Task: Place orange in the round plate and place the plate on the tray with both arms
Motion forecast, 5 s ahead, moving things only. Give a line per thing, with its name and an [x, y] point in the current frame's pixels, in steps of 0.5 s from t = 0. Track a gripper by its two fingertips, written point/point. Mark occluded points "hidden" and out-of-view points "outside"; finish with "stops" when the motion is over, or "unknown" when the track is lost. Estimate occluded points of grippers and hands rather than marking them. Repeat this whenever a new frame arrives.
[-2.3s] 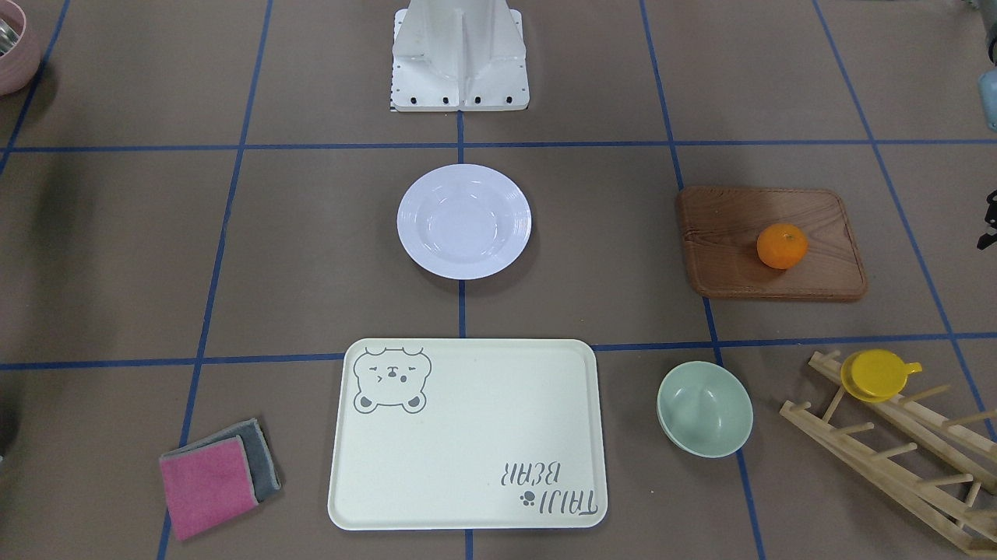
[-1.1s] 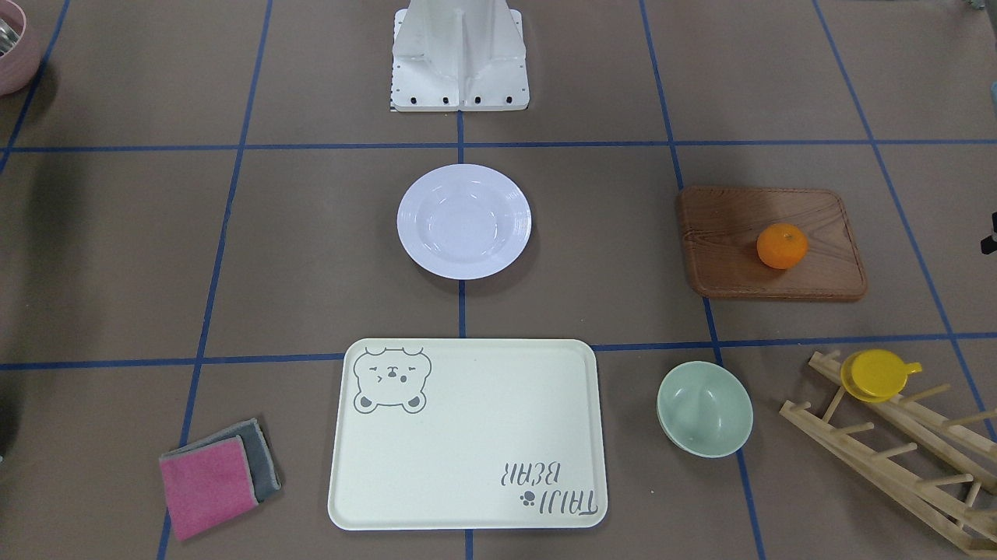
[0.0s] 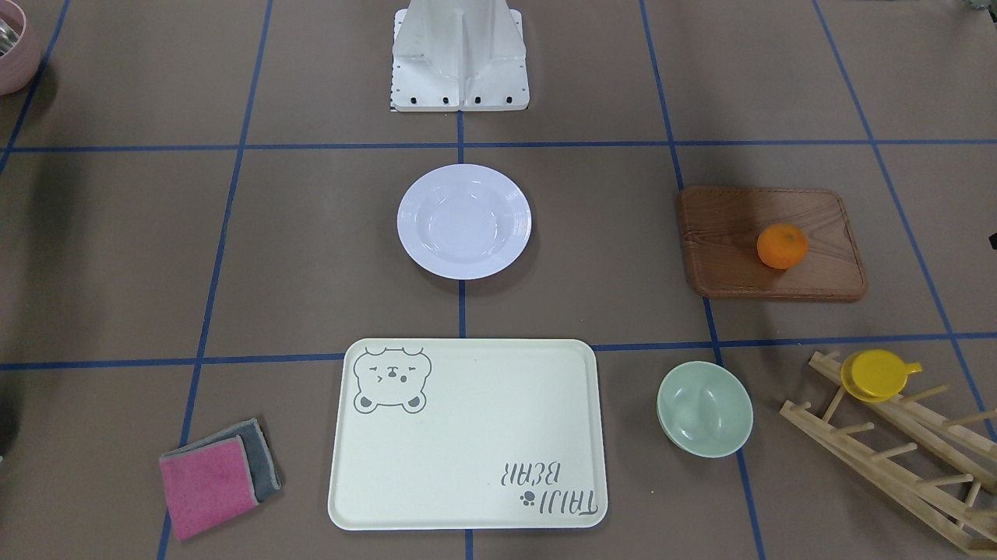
orange: [782, 246] [782, 246] [782, 246] [782, 246] [782, 246] [782, 246] [782, 246] [782, 246] [766, 246] [750, 247] [664, 240]
robot's left gripper: outside/[995, 245] outside/[995, 248] outside/[990, 245] [979, 271]/[922, 253] [875, 261]/[822, 248] [828, 243]/[777, 231] [815, 242]/[763, 231] [808, 241]/[757, 231] [804, 246]/[757, 237] [783, 248]/[744, 239] [687, 252]/[647, 245]
robot's right gripper: outside outside outside [44, 243]/outside [70, 245]/[10, 271] [80, 244]/[22, 271] stops

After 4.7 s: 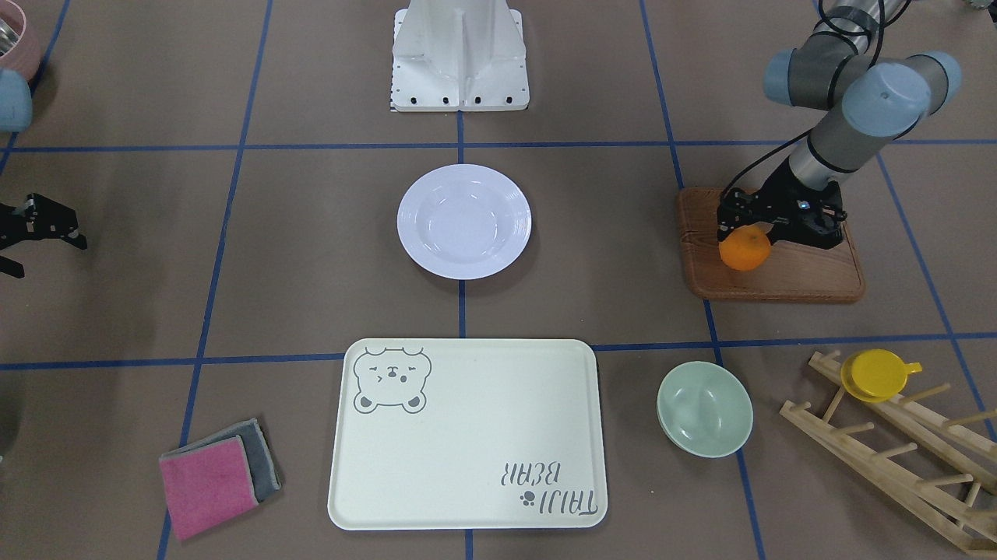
orange: [745, 247] [626, 237] [524, 227] [470, 221] [468, 230] stops
robot's left gripper: [761, 247]/[723, 239] [644, 247]/[603, 241] [541, 222]/[498, 214] [487, 219]/[446, 212] [487, 229]/[447, 223] [500, 227]/[453, 221] [513, 204]/[461, 193] [577, 211]/[522, 197] [610, 228]/[553, 217] [638, 246]/[580, 235] [642, 248]/[584, 238]
robot's right gripper: [84, 244]/[26, 271] [86, 244]/[29, 271] [95, 242]/[38, 271] [109, 247]/[53, 277] [118, 250]/[62, 281] [125, 251]/[71, 281] [141, 252]/[86, 283] [231, 267]/[175, 290] [319, 285]/[267, 292] [368, 247]/[337, 255] [382, 215]/[366, 226]

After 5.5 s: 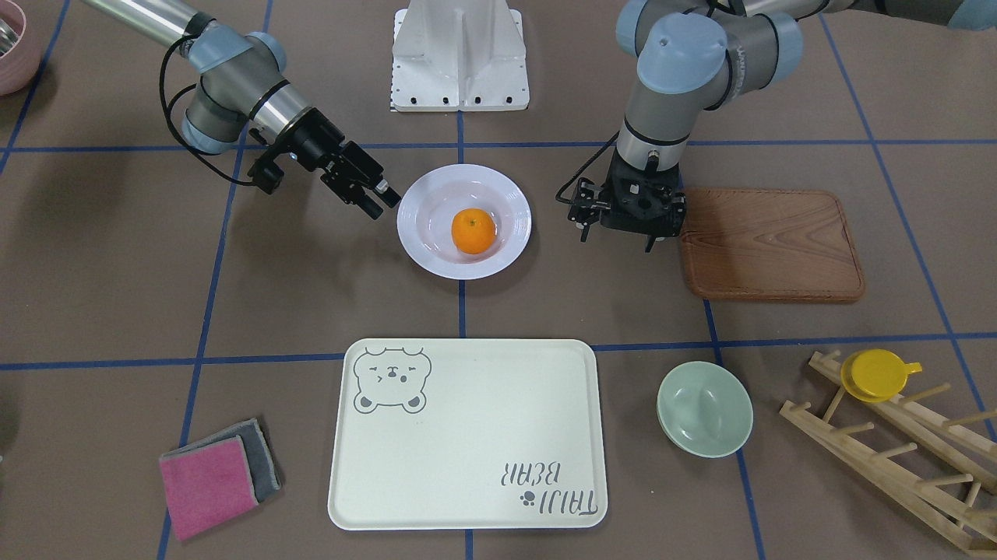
orange: [474, 232] [474, 232] [474, 232] [476, 235] [480, 238] [486, 241] [487, 276] [480, 371] [479, 411] [481, 423] [482, 435]
round white plate: [464, 221] [464, 221] [464, 221] [466, 222] [469, 222] [474, 222] [476, 255] [474, 348] [475, 388] [476, 401] [478, 414]
robot's left gripper: [644, 249]/[586, 240] [645, 249]/[587, 240] [645, 249]/[587, 239] [645, 248]/[587, 239] [644, 248]/[586, 239] [643, 247]/[585, 238] [647, 245]/[589, 235] [692, 235]/[631, 222] [806, 247]/[741, 227] [849, 248]/[782, 227] [854, 248]/[786, 227]
robot's right gripper: [399, 201]/[383, 211] [402, 202]/[386, 211] [409, 205]/[398, 211] [415, 206]/[407, 210] [415, 206]/[414, 207] [417, 201]/[416, 201] [418, 215]/[418, 216] [410, 306]/[410, 306] [427, 354]/[427, 354] [433, 369]/[433, 369] [431, 367]/[430, 367]

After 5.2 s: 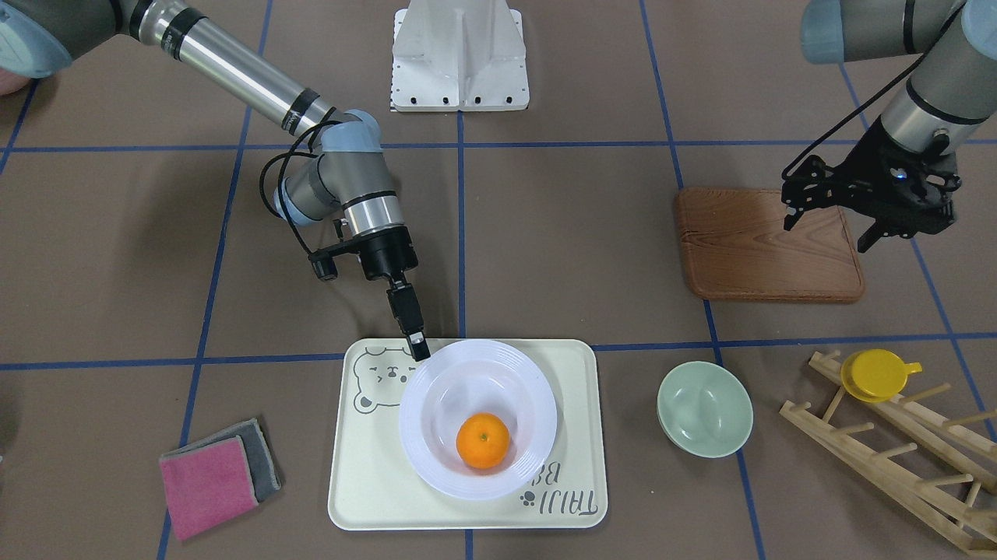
robot's left gripper: [856, 248]/[788, 227] [861, 248]/[792, 228] [873, 248]/[804, 224] [890, 249]/[821, 222] [911, 243]/[842, 214] [940, 237]/[871, 208] [983, 234]/[918, 205] outside/[950, 204] stops
robot's right gripper: [426, 360]/[423, 358] [406, 298]/[398, 302] [350, 262]/[325, 275] [204, 277]/[158, 302] [76, 277]/[12, 311] outside outside outside outside outside outside

